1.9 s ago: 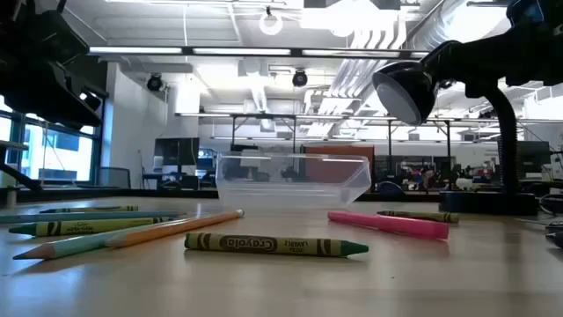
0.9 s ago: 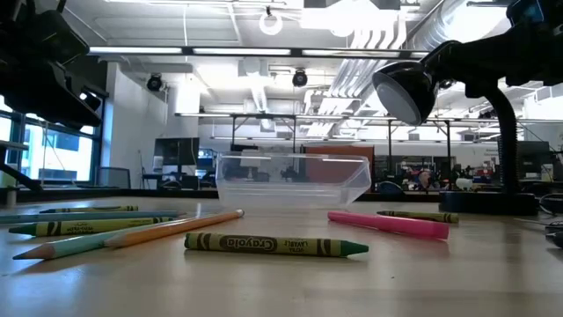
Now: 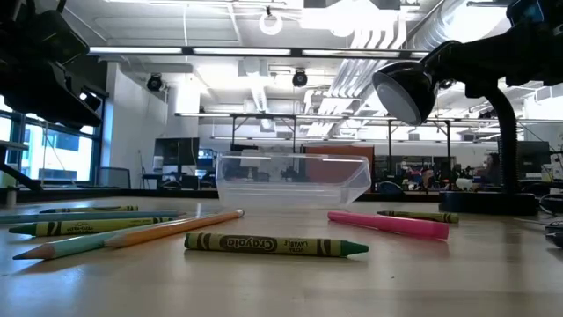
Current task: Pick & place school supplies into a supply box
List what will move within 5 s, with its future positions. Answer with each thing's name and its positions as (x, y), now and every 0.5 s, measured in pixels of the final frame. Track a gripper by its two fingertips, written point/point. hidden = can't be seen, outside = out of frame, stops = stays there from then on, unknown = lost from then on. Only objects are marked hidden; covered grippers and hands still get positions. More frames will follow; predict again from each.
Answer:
robot's left gripper: (97, 124)/(95, 123) (97, 124)/(95, 123) (97, 124)/(95, 123) (97, 124)/(95, 123) (134, 77)/(133, 76) (133, 69)/(132, 67) (140, 67)/(139, 65) (141, 38)/(136, 30) (146, 15)/(139, 1) (148, 19)/(143, 7) (150, 28)/(146, 18)
robot's right gripper: (448, 51)/(441, 56) (448, 51)/(441, 56) (448, 51)/(441, 56) (448, 51)/(441, 56) (448, 51)/(441, 56) (448, 51)/(441, 56) (448, 51)/(441, 56) (448, 50)/(442, 56) (450, 28)/(443, 33) outside outside

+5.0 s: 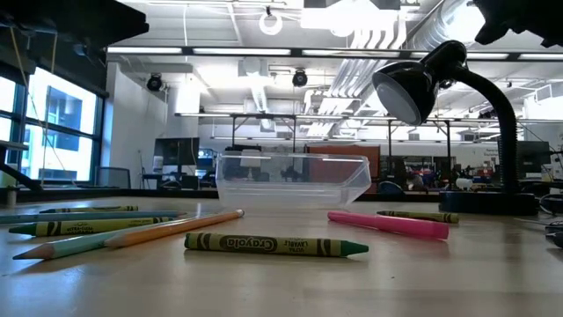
robot's left gripper: (150, 28)/(146, 18) (152, 7)/outside (157, 5)/outside (158, 11)/(158, 4) (159, 11)/(159, 3) (159, 9)/outside (158, 10)/(158, 1) (157, 15)/(157, 6) stops
robot's right gripper: outside outside (381, 28)/(383, 36) (381, 75)/(385, 84) (391, 166)/(399, 171) (393, 188)/(401, 191) (395, 200)/(404, 203) (394, 220)/(404, 223) (399, 230)/(404, 230) (402, 237)/(406, 236) (405, 238)/(405, 238)

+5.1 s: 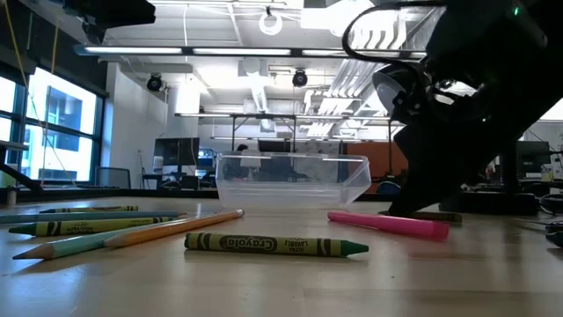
dark crayon with yellow wrapper: (421, 216) (355, 146) (315, 118) (313, 150) (313, 183) (315, 203) stops
dark crayon with yellow wrapper: (90, 210) (90, 210) (90, 210) (90, 210) (90, 210) (90, 210) (90, 210) (90, 210) (90, 210) (91, 209) (106, 192)
robot's left gripper: (156, 18)/(155, 8) (159, 24)/(158, 15) (161, 28)/(161, 19) (161, 29)/(160, 20) (161, 29)/(160, 20) (161, 29)/(160, 20) (141, 66)/(139, 57) (112, 162)/(111, 159) (115, 184)/(112, 181) (117, 209)/(115, 208) (118, 228)/(117, 229)
robot's right gripper: (400, 234)/(401, 234) (340, 133)/(340, 133) (287, 126)/(287, 126) (288, 158)/(289, 158) (295, 172)/(297, 172) (273, 145)/(280, 147) (246, 95)/(252, 100) (246, 93)/(252, 98) (253, 103)/(260, 106) stops

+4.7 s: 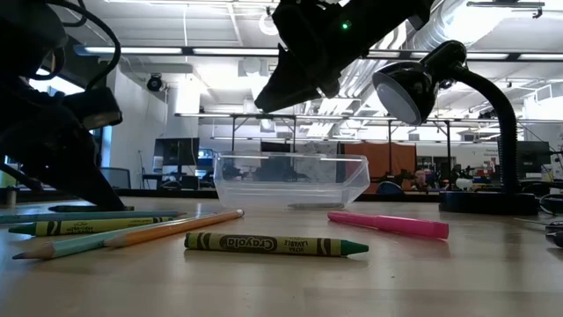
dark crayon with yellow wrapper: (91, 209) (116, 180) (140, 152) (182, 160) (227, 178) (272, 195) (280, 201) (277, 203) stops
robot's left gripper: (120, 216)/(119, 215) (118, 229)/(118, 229) (170, 163)/(170, 163) (237, 106)/(238, 106) (289, 153)/(290, 153) (305, 171)/(310, 169) (305, 141)/(310, 137) (277, 103)/(281, 98) (266, 113)/(270, 109) stops
robot's right gripper: (255, 105)/(262, 107) (256, 106)/(262, 108) (255, 105)/(262, 108) (288, 111)/(294, 114) (322, 68)/(327, 73) (328, 65)/(333, 71) (331, 67)/(335, 73) (379, 110)/(382, 118) outside outside outside

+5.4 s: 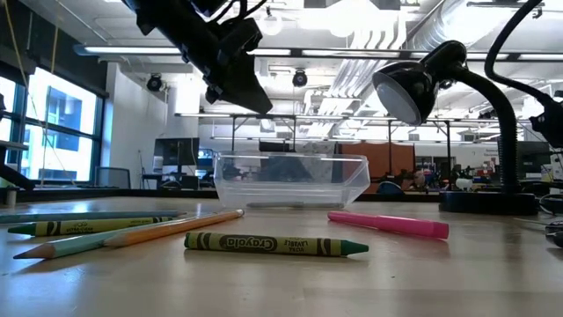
yellow pencil: hidden hidden (418, 107) (300, 93) (302, 149) (302, 181) (294, 201) stops
robot's left gripper: (267, 112)/(271, 108) (261, 88)/(265, 83) (242, 23)/(245, 15) (238, 4)/outside (238, 4)/outside (236, 12)/(236, 2) (234, 17)/(235, 7) (234, 17)/(235, 8) (234, 17)/(235, 8) (231, 24)/(232, 15) (231, 24)/(232, 15)
robot's right gripper: outside outside (369, 95)/(369, 95) (298, 108)/(298, 108) (302, 153)/(302, 153) (303, 168)/(303, 169) (307, 159)/(307, 159) (387, 121)/(391, 126) outside outside outside

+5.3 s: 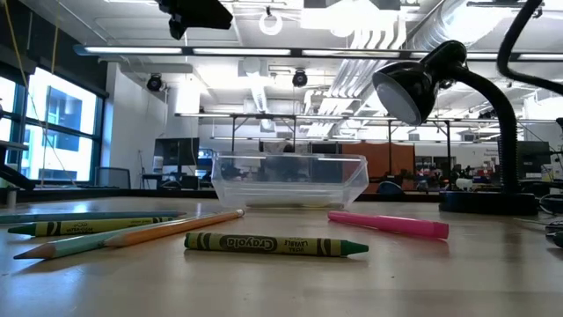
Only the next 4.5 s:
orange-brown pencil: hidden hidden hidden (552, 227) (506, 215) (465, 178) (374, 124) (319, 118) (312, 150) (306, 175)
robot's left gripper: (231, 27)/(232, 19) (231, 27)/(232, 18) (231, 27)/(233, 18) (231, 27)/(233, 18) (231, 27)/(232, 18) (231, 27)/(232, 18) (231, 26)/(233, 17) outside (193, 4)/outside (201, 15)/(202, 7)
robot's right gripper: outside outside outside outside (491, 212)/(491, 212) (438, 195)/(439, 195) (363, 111)/(363, 111) (285, 121)/(285, 121) (293, 155)/(293, 155) (295, 181)/(294, 180)

